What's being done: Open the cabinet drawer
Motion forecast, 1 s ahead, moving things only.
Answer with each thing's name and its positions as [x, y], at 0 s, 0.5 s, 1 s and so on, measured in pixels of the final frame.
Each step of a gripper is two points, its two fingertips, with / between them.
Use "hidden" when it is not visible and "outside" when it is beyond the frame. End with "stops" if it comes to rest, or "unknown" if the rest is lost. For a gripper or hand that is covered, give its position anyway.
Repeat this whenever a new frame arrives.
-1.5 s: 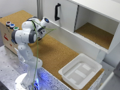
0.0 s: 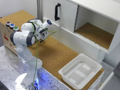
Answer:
wooden cabinet drawer: [27, 34] [28, 36] [29, 36]
gripper: [39, 36]/[38, 35] [41, 37]/[40, 36] [42, 38]/[41, 36]

